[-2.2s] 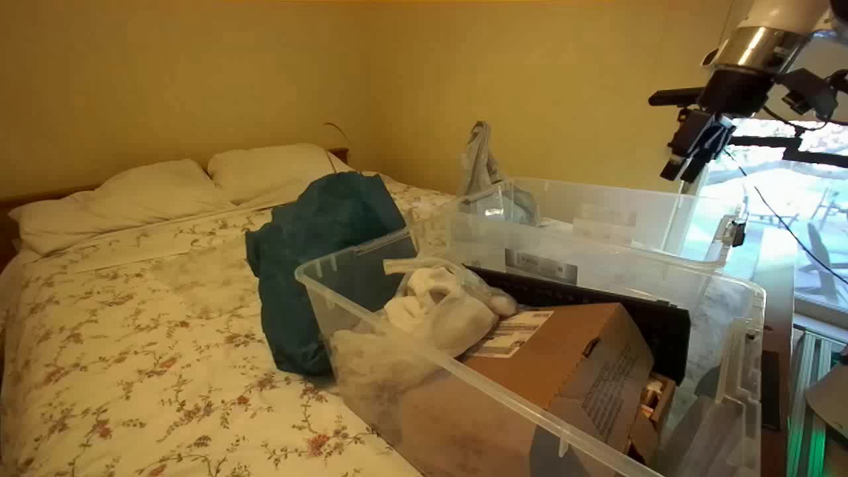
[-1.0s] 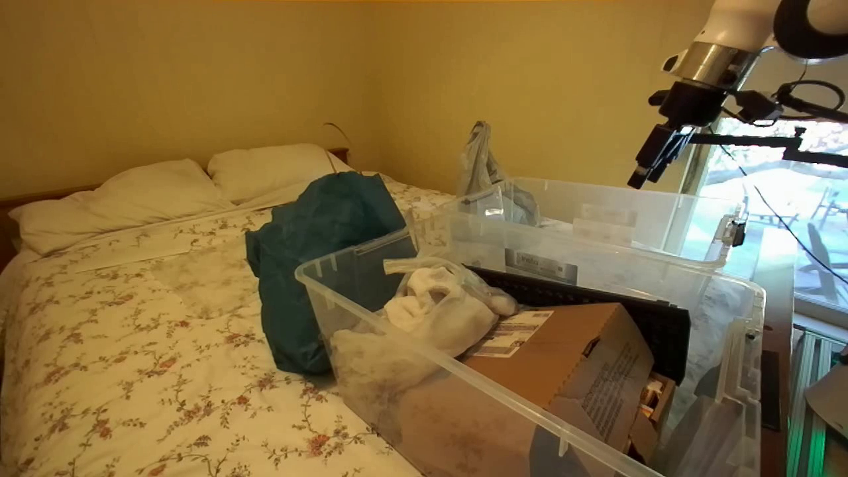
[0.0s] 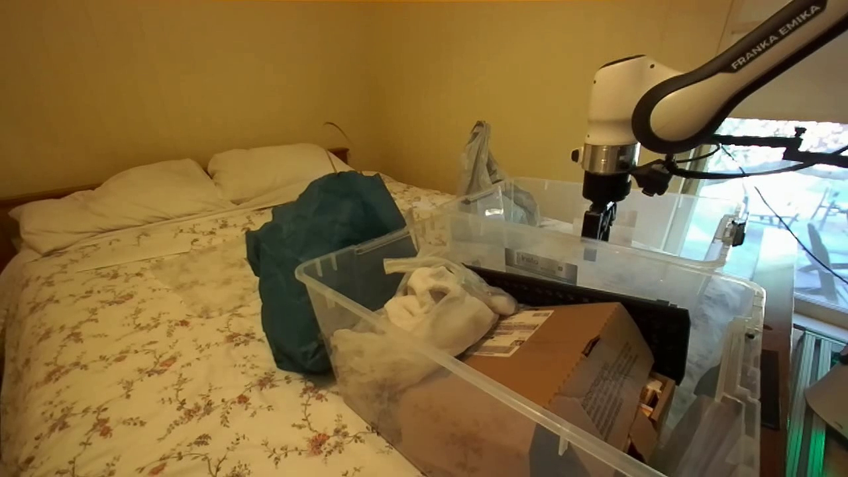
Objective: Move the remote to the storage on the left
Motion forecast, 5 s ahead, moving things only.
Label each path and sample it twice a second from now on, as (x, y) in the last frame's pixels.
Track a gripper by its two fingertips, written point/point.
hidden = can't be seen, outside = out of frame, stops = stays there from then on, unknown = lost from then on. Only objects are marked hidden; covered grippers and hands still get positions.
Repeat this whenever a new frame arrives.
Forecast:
gripper: (601, 243)/(589, 259) (594, 252)/(579, 264) (568, 272)/(553, 280) (561, 278)/(547, 286) (563, 290)/(549, 300) (554, 301)/(539, 317) (536, 297)/(526, 304) (529, 283)/(529, 283) (547, 286)/(537, 290) (556, 285)/(532, 292) (560, 299)/(535, 309)

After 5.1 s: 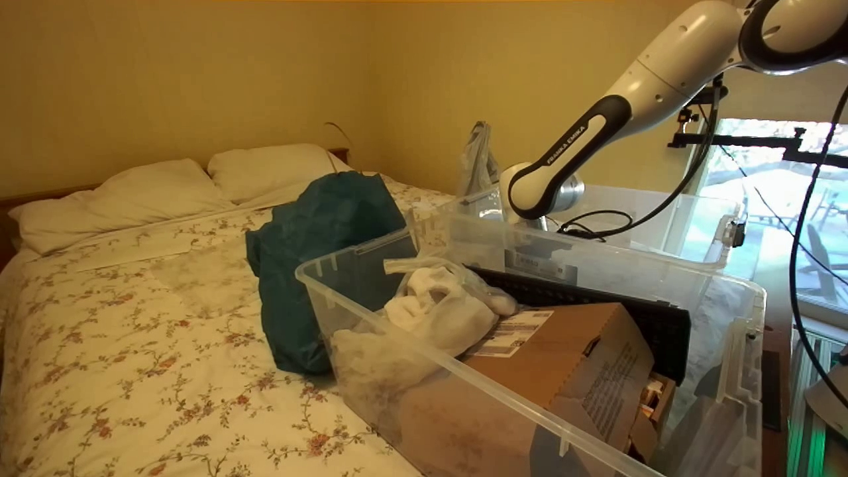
gripper: (560, 305)/(535, 316) (551, 317)/(538, 324) (544, 310)/(544, 310) (539, 265)/(539, 265) (549, 247)/(545, 248) (558, 260)/(541, 268) (552, 253)/(532, 266) (544, 272)/(530, 289) (541, 288)/(527, 307) (540, 292)/(530, 305) (542, 289)/(530, 300)

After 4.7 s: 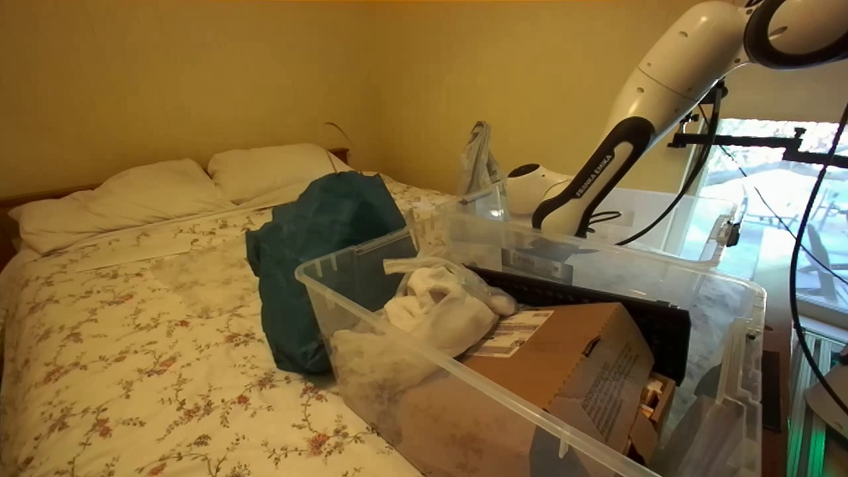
gripper: (541, 292)/(531, 303) (541, 282)/(529, 292) (539, 238)/(525, 244) (554, 233)/(534, 242) (557, 264)/(533, 276) (555, 267)/(534, 280) (544, 283)/(529, 296) (537, 285)/(522, 300) (534, 297)/(525, 308) (530, 288)/(522, 297) (528, 239)/(519, 247)

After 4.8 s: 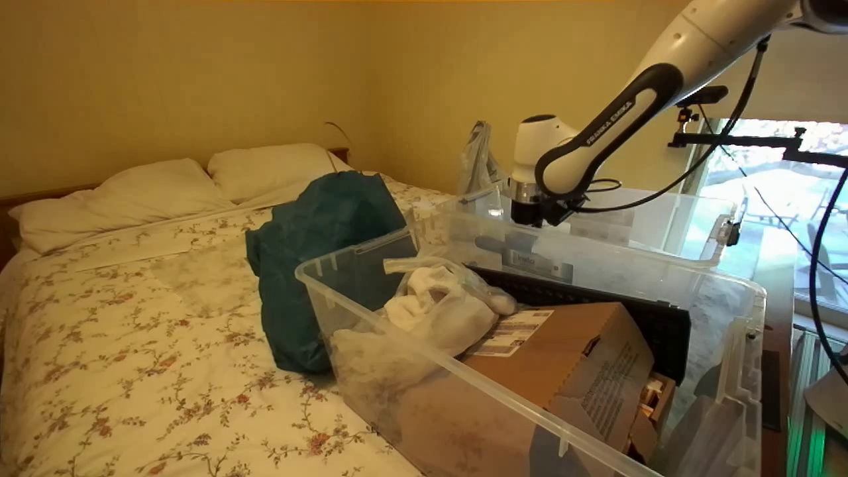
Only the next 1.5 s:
black remote control: (510, 250) (523, 202) (529, 245) (535, 295)
gripper: (526, 260)/(517, 268) (537, 205)/(529, 216) (552, 185)/(547, 202) (564, 226)/(565, 254)

